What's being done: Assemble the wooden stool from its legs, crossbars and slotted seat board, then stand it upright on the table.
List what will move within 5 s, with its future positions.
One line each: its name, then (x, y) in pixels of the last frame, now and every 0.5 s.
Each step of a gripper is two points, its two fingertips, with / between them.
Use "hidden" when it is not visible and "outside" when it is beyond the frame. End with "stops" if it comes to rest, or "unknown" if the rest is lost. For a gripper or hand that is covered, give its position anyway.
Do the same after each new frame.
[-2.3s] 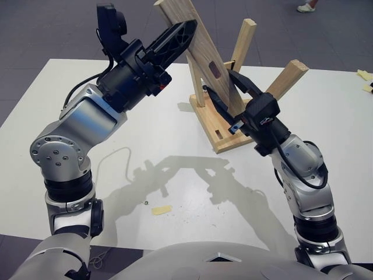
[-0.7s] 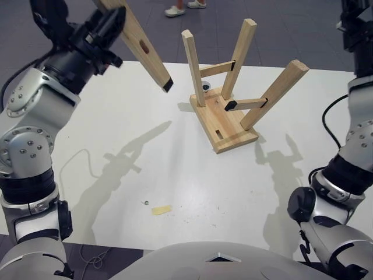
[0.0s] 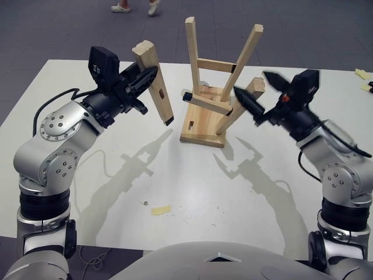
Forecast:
slotted wooden leg: (155, 82) (161, 83) (166, 85) (166, 90) (168, 92) (168, 88) (167, 92) (162, 97) (159, 99) (156, 101) (154, 100)
partly assembled wooden stool: (214, 94) (216, 99) (217, 102) (217, 103) (219, 102) (217, 103) (215, 105) stops
left gripper: (157, 68)/(144, 63) (164, 69)/(151, 64) (170, 71)/(157, 66) (169, 77)/(157, 72) (172, 81)/(159, 75) (173, 76)/(160, 70) (171, 78)/(157, 73) (163, 81)/(150, 78) (157, 84)/(145, 81) (154, 86)/(141, 83) (152, 84)/(140, 81)
right gripper: (234, 87)/(263, 72) (225, 112)/(244, 89) (216, 132)/(228, 103) (210, 133)/(226, 108) (217, 128)/(231, 106) (222, 117)/(232, 102) (223, 114)/(232, 101) stops

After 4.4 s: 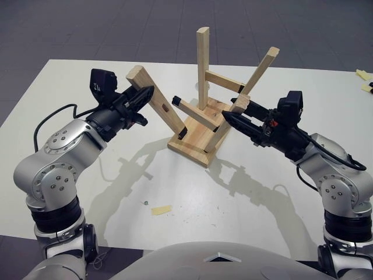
slotted wooden leg: (157, 101) (155, 100) (155, 100) (158, 100) (159, 98) (162, 98) (165, 99) (165, 101) (167, 101) (186, 109) (191, 110)
partly assembled wooden stool: (214, 106) (214, 106) (214, 106) (214, 106) (214, 106) (214, 106) (214, 106) (214, 106) (216, 106) (239, 119) (244, 122)
left gripper: (154, 86)/(142, 83) (153, 84)/(140, 81) (153, 83)/(140, 80) (156, 83)/(143, 81) (156, 81)/(144, 79) (161, 81)/(148, 79) (166, 84)/(153, 80) (167, 86)/(154, 82) (169, 87)/(156, 82) (190, 97)/(177, 90) (195, 99)/(183, 91)
right gripper: (222, 112)/(231, 100) (222, 112)/(231, 99) (221, 112)/(231, 99) (221, 112)/(230, 100) (220, 111)/(230, 100) (220, 111)/(230, 100) (220, 111)/(230, 100) (222, 110)/(233, 98) (263, 48)/(269, 55) (230, 61)/(242, 50) (204, 100)/(218, 81)

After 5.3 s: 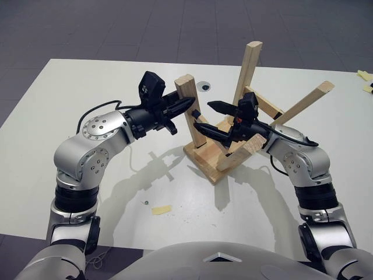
slotted wooden leg: (191, 110) (192, 109) (190, 103) (187, 100) (186, 95) (184, 93) (183, 93) (180, 94) (176, 96) (174, 97) (173, 97)
partly assembled wooden stool: (244, 122) (245, 121) (242, 116) (237, 111) (235, 107) (232, 106) (229, 106) (226, 106) (224, 106) (222, 107) (221, 107)
left gripper: (195, 98)/(183, 90) (196, 97)/(184, 90) (195, 92)/(183, 84) (191, 85)/(179, 79) (190, 78)/(178, 74) (188, 76)/(176, 72) (187, 76)/(174, 72) (184, 78)/(171, 74) (180, 81)/(167, 77) (177, 82)/(164, 78) (176, 81)/(163, 77)
right gripper: (194, 124)/(207, 103) (196, 113)/(212, 97) (195, 103)/(211, 86) (193, 111)/(211, 94) (196, 103)/(216, 89) (201, 94)/(220, 83) (191, 92)/(212, 79) (211, 61)/(225, 56) (238, 23)/(244, 28) (248, 29)/(252, 35) (231, 101)/(244, 92)

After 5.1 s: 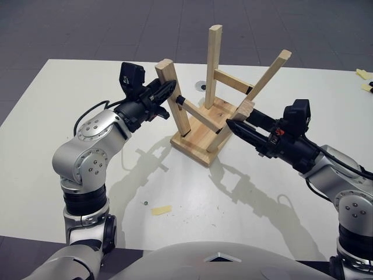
slotted wooden leg: (173, 97) (171, 94) (166, 83) (166, 88) (168, 95) (169, 96) (165, 92) (160, 92) (153, 94) (150, 91) (172, 92)
partly assembled wooden stool: (220, 107) (220, 103) (213, 99) (212, 101) (214, 102) (214, 101) (210, 100) (206, 100) (199, 101) (193, 95) (219, 107)
left gripper: (176, 80)/(163, 77) (173, 75)/(160, 73) (171, 64)/(158, 62) (169, 69)/(156, 68) (169, 76)/(156, 75) (169, 76)/(157, 76) (168, 72)/(154, 71) (162, 72)/(149, 71) (156, 76)/(142, 74) (151, 73)/(138, 72) (176, 73)/(162, 71)
right gripper: (226, 121)/(242, 107) (226, 112)/(242, 100) (223, 115)/(239, 103) (224, 116)/(239, 105) (226, 113)/(241, 102) (227, 112)/(241, 101) (224, 114)/(238, 103) (221, 115)/(236, 103) (217, 119)/(233, 108) (242, 81)/(252, 83) (245, 52)/(254, 54)

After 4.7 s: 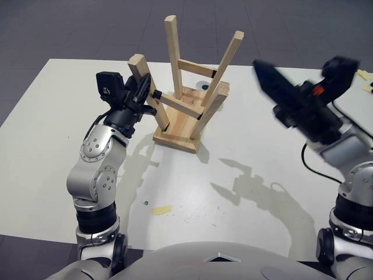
slotted wooden leg: (149, 92) (184, 92) (180, 96) (176, 102) (183, 108) (179, 106) (174, 107) (168, 108) (165, 105) (166, 102) (175, 100)
partly assembled wooden stool: (191, 93) (233, 114) (228, 111) (224, 111) (231, 117) (226, 112) (219, 110) (213, 109) (210, 107) (212, 106) (223, 107)
left gripper: (149, 73)/(136, 73) (189, 73)/(175, 69) (184, 78)/(171, 75) (180, 86)/(166, 82) (186, 93)/(173, 89) (182, 88)/(168, 85) (176, 91)/(162, 89) (170, 93)/(156, 91) (167, 90)/(153, 88) (168, 85)/(154, 83) (179, 86)/(165, 83)
right gripper: (254, 61)/(261, 71) (240, 47)/(251, 46) (213, 78)/(228, 68) (191, 104)/(209, 87) (191, 105)/(208, 89) (190, 114)/(207, 91) (192, 112)/(211, 90) (184, 114)/(200, 89) (177, 114)/(194, 88) (177, 114)/(195, 87) (187, 110)/(208, 87)

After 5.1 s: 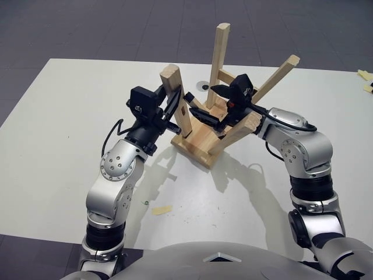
slotted wooden leg: (177, 100) (181, 96) (184, 93) (185, 96) (181, 98) (175, 98) (177, 98) (169, 95) (159, 90) (157, 86) (162, 83)
partly assembled wooden stool: (225, 107) (228, 106) (230, 105) (228, 108) (223, 108) (214, 105) (211, 103) stops
left gripper: (181, 86)/(167, 83) (186, 82)/(173, 79) (189, 79)/(175, 75) (191, 80)/(177, 76) (186, 80)/(172, 77) (178, 78)/(165, 76) (181, 76)/(167, 73) (173, 73)/(159, 70) (162, 69)/(148, 66) (163, 67)/(149, 63) (172, 66)/(157, 61)
right gripper: (189, 109)/(210, 87) (193, 110)/(214, 89) (194, 109)/(215, 90) (192, 115)/(211, 94) (204, 82)/(217, 73) (224, 50)/(233, 52) (222, 110)/(238, 89) (220, 119)/(234, 98) (218, 116)/(228, 101) (216, 115)/(225, 102) (216, 114)/(225, 102)

